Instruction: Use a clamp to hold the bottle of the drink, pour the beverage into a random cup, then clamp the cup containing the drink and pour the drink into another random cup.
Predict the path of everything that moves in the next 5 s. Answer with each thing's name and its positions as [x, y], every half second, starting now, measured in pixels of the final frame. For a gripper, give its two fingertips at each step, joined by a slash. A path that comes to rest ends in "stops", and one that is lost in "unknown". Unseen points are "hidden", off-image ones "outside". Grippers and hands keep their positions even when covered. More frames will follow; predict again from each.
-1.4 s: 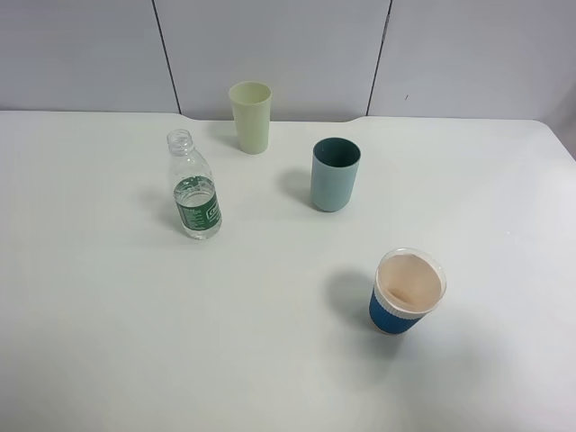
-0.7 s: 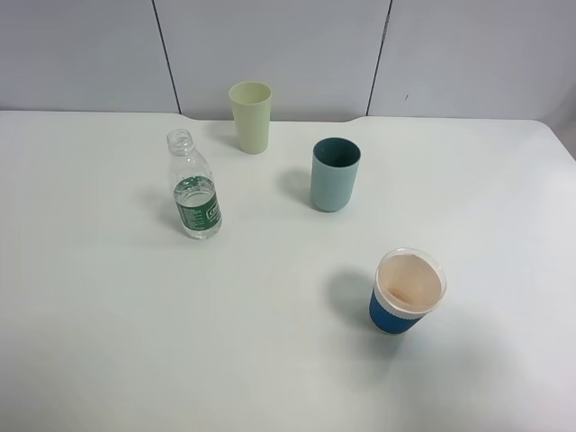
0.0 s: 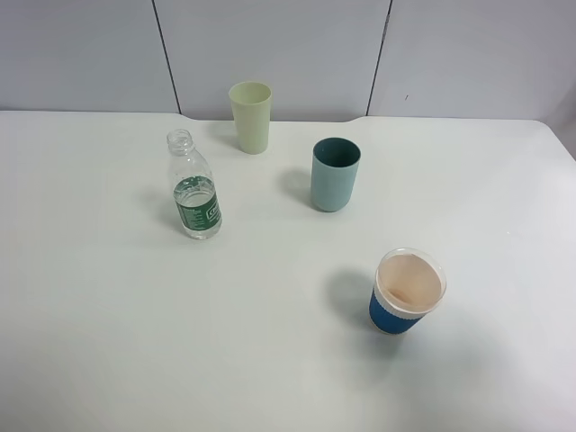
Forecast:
left gripper: outside outside outside outside outside outside outside [113, 245]/[110, 240] [157, 246]/[153, 242] [175, 244]/[161, 232] [199, 231]/[158, 199]

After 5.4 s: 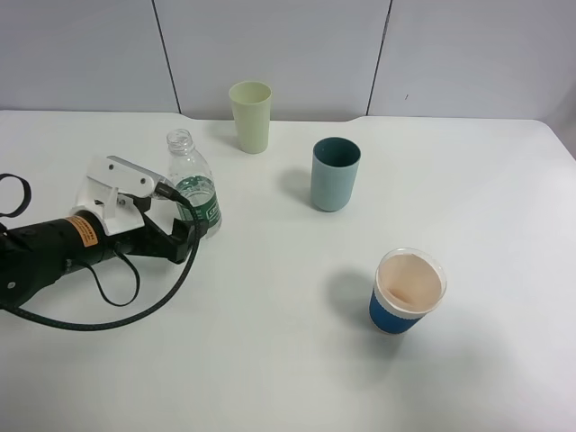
clear plastic bottle with green label: [194, 189] [192, 186] [189, 183] [186, 180] [161, 175] [157, 158] [188, 141] [222, 130] [242, 128] [259, 128] [268, 126]
left gripper: [208, 222]/[167, 191] [210, 215]/[171, 190] [212, 208]/[175, 188] [214, 201]/[179, 187] [187, 195]/[150, 185] [177, 181]/[140, 169] [201, 167]/[170, 146] [227, 156]/[202, 128] [244, 152]/[223, 120] [260, 151]/[241, 115] [268, 148]/[252, 110]

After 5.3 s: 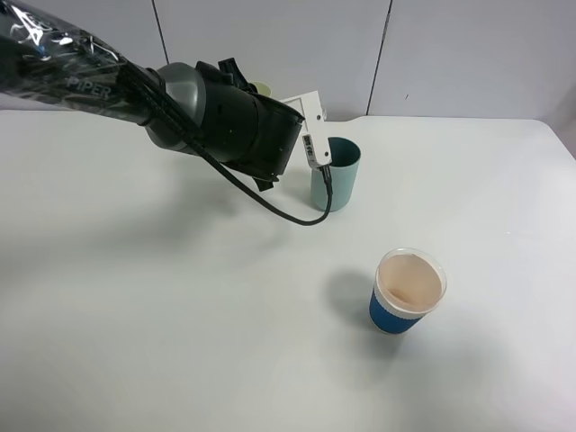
clear plastic bottle with green label: [273, 124] [274, 120] [276, 113] [278, 106] [280, 98] [280, 93] [280, 92] [279, 90] [279, 87] [278, 84] [278, 78]
left gripper: [271, 146]/[257, 107] [271, 141]/[261, 103] [270, 133]/[264, 94] [270, 125]/[268, 86] [268, 116]/[272, 77] [266, 109]/[274, 71] [265, 108]/[275, 70] [264, 105]/[276, 68] [263, 101]/[277, 65] [262, 97]/[278, 61] [260, 88]/[281, 54]

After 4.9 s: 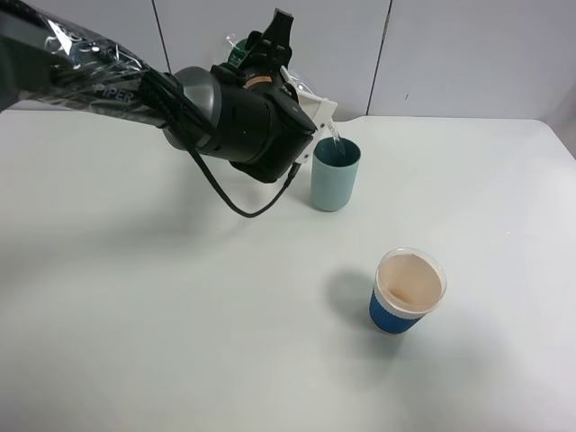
clear plastic bottle with green label: [278, 79] [280, 69] [287, 51] [287, 53] [281, 48] [244, 57] [190, 79] [134, 95] [77, 97] [88, 149] [114, 173]
left gripper: [260, 90]/[280, 56] [260, 77]/[286, 46] [266, 56]/[295, 27] [266, 57]/[295, 28] [264, 60]/[282, 23] [240, 76]/[233, 39] [202, 101]/[166, 74] [164, 118]/[112, 98] [128, 117]/[79, 104] [128, 165]/[85, 154] [147, 191]/[108, 180]

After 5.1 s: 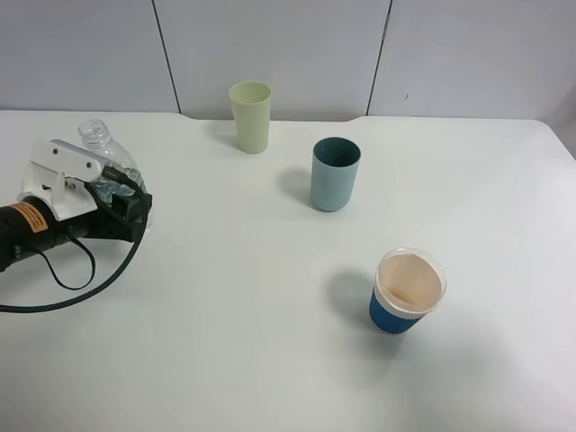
clear plastic bottle with green label: [121, 178] [130, 186] [131, 186] [131, 185] [129, 190] stops
left gripper: [151, 197]/[113, 186] [160, 204]/[123, 192] [162, 203]/[124, 193] [162, 204]/[100, 178] [106, 175]/[45, 158] [40, 104]/[29, 91] outside outside outside outside outside

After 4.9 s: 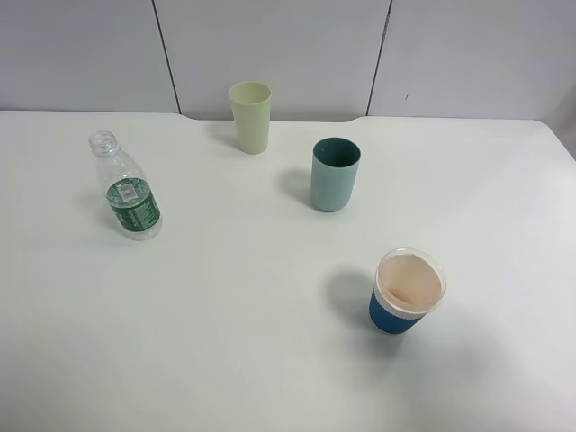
right gripper: outside outside outside outside outside outside outside [569, 180]/[570, 168] [522, 180]/[523, 170] [450, 181]/[449, 171] [395, 197]/[394, 188]

